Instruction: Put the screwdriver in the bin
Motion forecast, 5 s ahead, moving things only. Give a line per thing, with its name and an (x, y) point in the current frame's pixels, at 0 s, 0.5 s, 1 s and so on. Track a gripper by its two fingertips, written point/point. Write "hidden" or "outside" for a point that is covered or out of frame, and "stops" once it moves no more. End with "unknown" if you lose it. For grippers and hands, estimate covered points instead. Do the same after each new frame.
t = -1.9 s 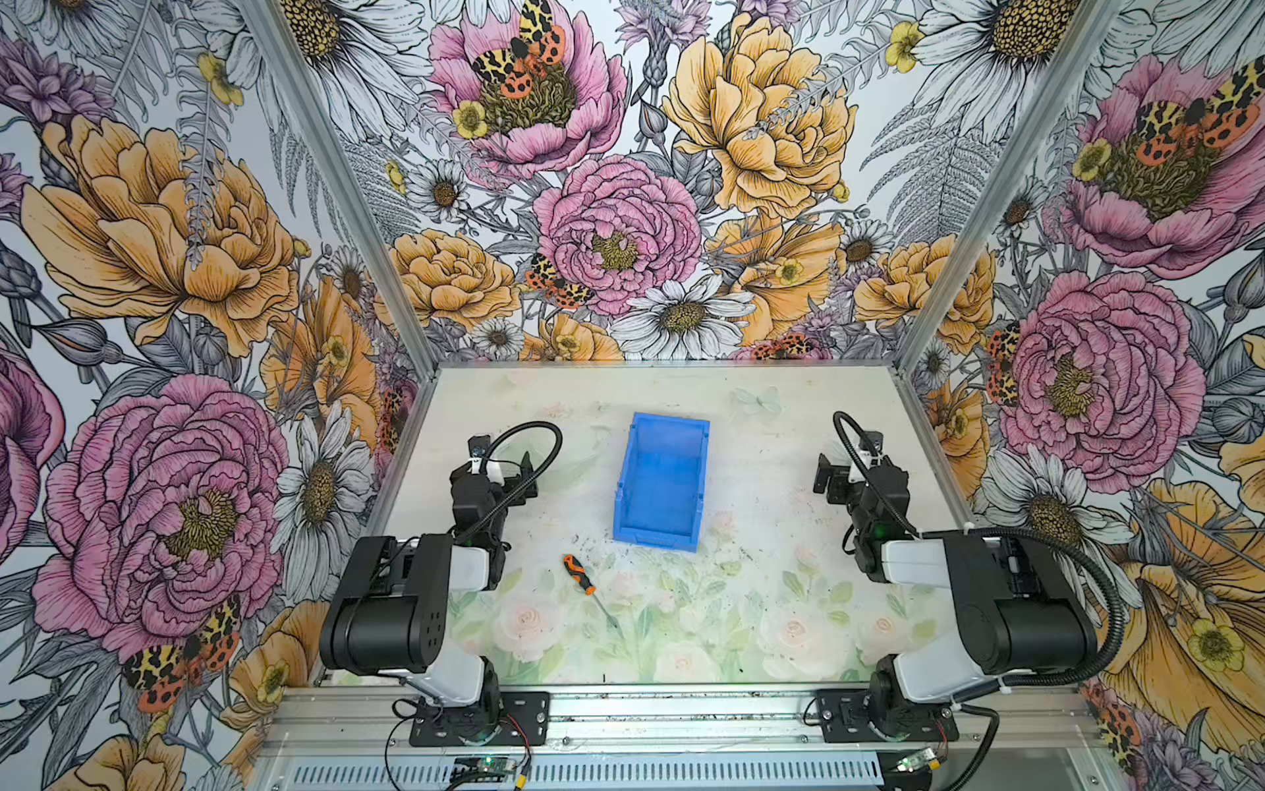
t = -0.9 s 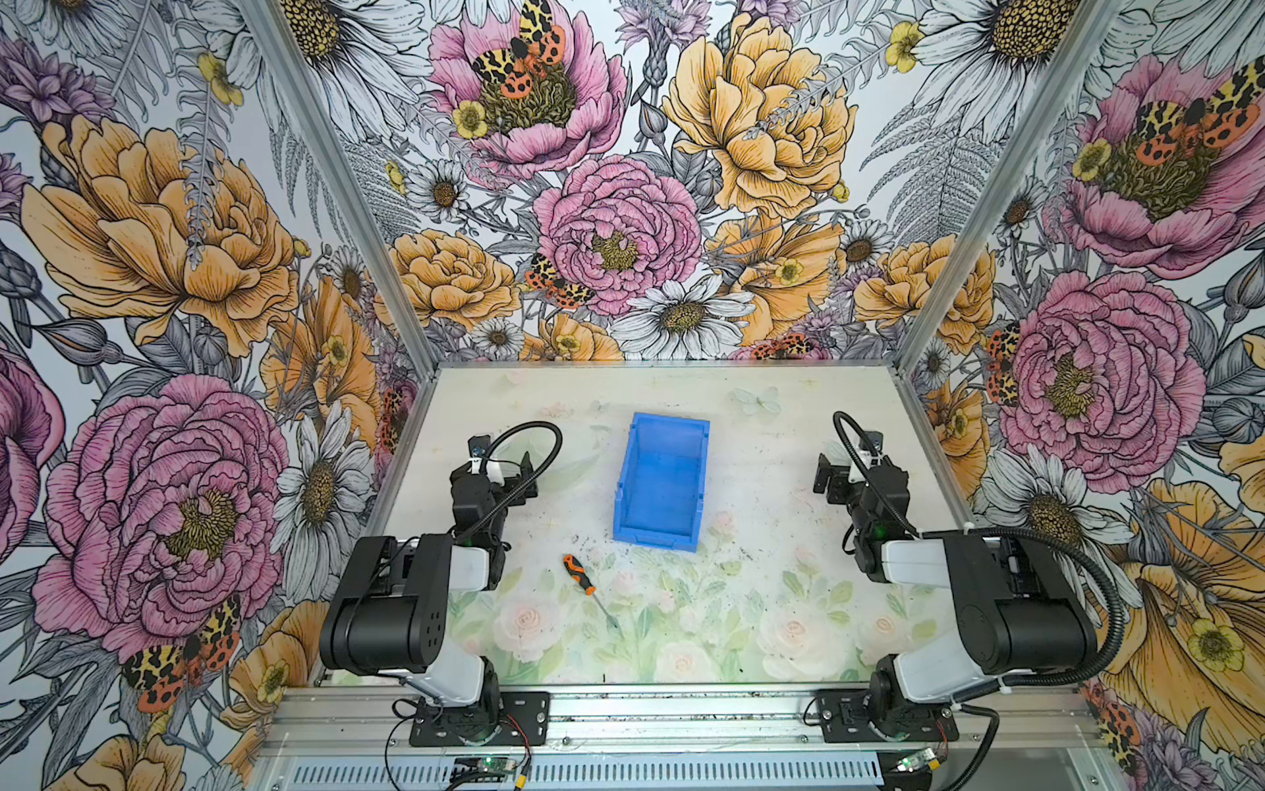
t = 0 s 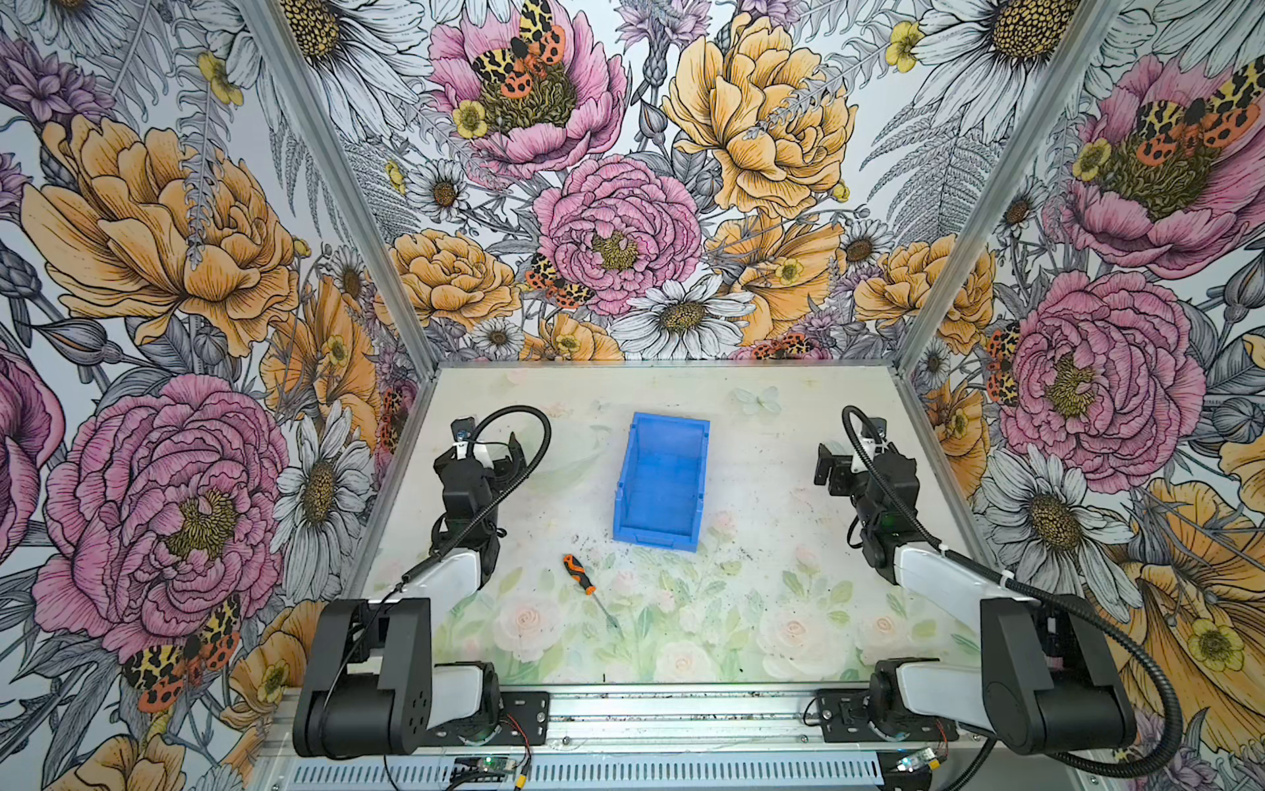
orange and black screwdriver: (587, 585) (587, 585) (587, 585) (587, 585) (587, 585) (587, 585) (587, 585) (587, 585) (587, 585) (587, 580) (590, 544)
left gripper: (472, 437)/(514, 433) (486, 427)/(526, 423) (542, 475)/(581, 471) (564, 546)/(603, 534) (565, 566)/(603, 553) (566, 581)/(602, 567) (571, 582)/(597, 572) (576, 581)/(593, 575) (577, 581)/(591, 575) (577, 574)/(591, 568) (582, 537)/(596, 532)
right gripper: (820, 445)/(862, 445) (795, 431)/(838, 431) (710, 469)/(749, 449) (692, 528)/(723, 491) (685, 575)/(703, 525) (680, 607)/(690, 548) (680, 606)/(690, 548) (681, 604)/(692, 547) (684, 601)/(696, 544) (688, 585)/(703, 520) (702, 537)/(730, 493)

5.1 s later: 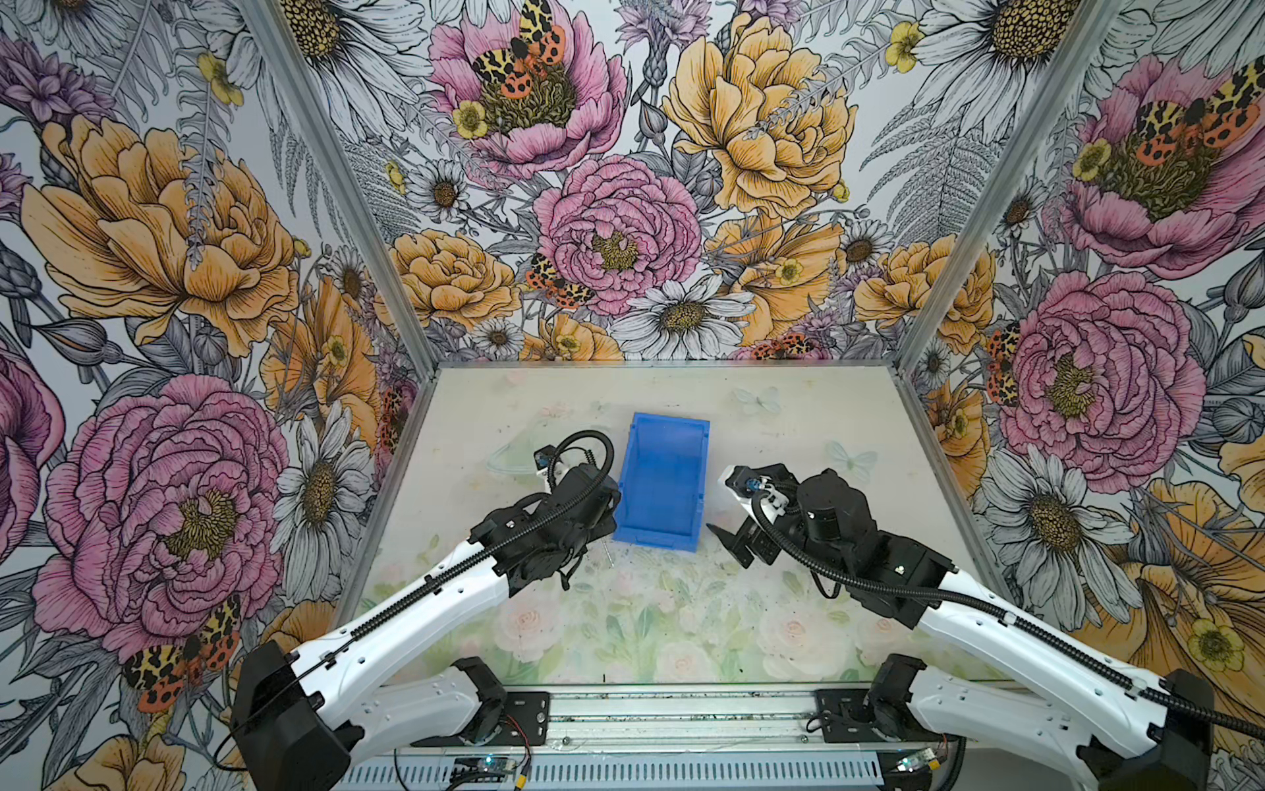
orange and black screwdriver: (591, 534) (644, 473) (670, 459) (670, 468) (670, 477) (670, 491) stops
left gripper: (583, 526)/(597, 522) (636, 465)/(650, 463) (662, 451)/(678, 451) (662, 460)/(678, 460) (662, 469)/(678, 469) (662, 481)/(678, 481) (660, 483)/(682, 483) (656, 483)/(686, 483) (654, 481)/(688, 481) (654, 465)/(688, 465) (651, 456)/(687, 458)
right gripper: (706, 524)/(737, 486) (731, 511)/(770, 482) (742, 514)/(784, 488) (747, 520)/(789, 493) stops

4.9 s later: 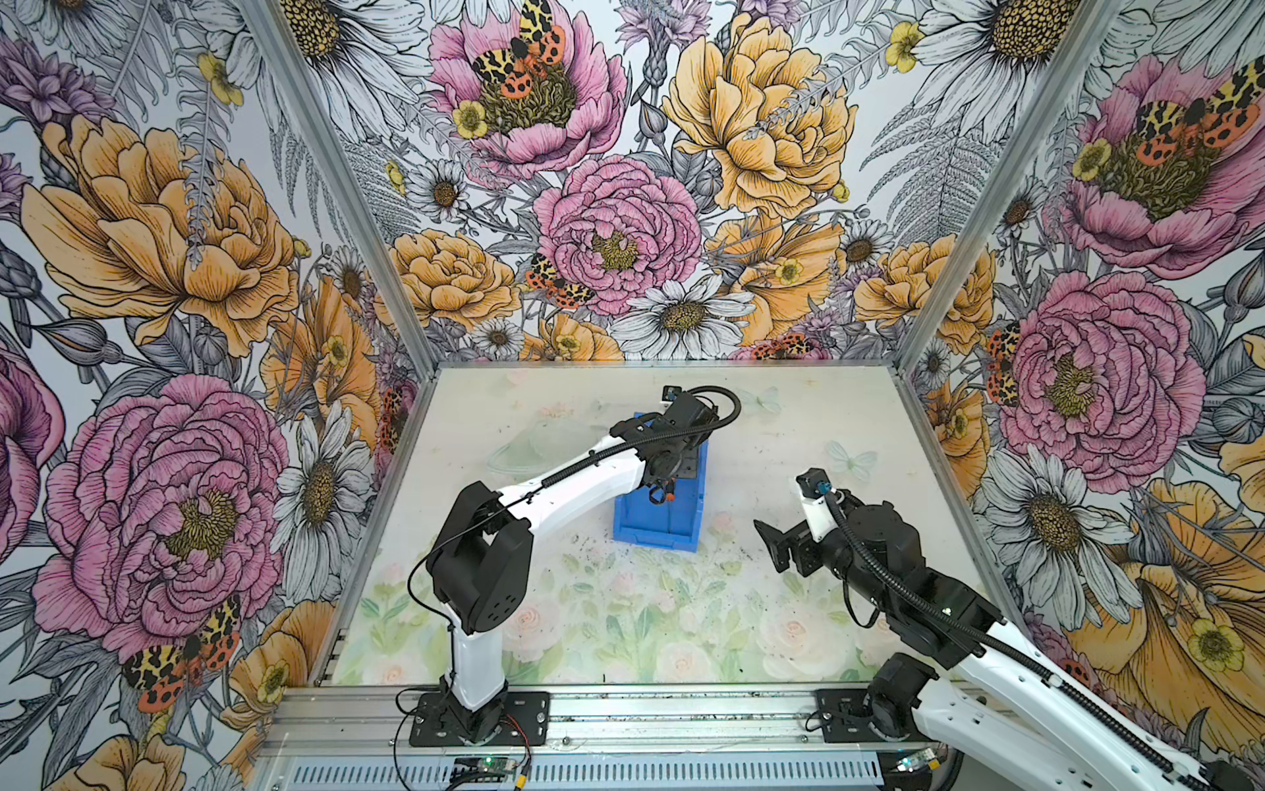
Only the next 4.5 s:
left gripper: (654, 455)/(690, 457) (640, 460)/(678, 464) (587, 483)/(625, 486) (534, 493)/(573, 494) (501, 503)/(542, 503) (495, 496)/(540, 494) (489, 488)/(535, 486) (489, 466)/(531, 463) (489, 454)/(529, 452) (486, 449)/(526, 447)
right gripper: (753, 520)/(795, 494) (757, 518)/(800, 494) (773, 510)/(820, 492) (801, 498)/(850, 492) (837, 503)/(883, 506) (845, 509)/(891, 513) (837, 503)/(881, 506) (831, 482)/(874, 484) (832, 464)/(872, 465) (824, 461)/(864, 461)

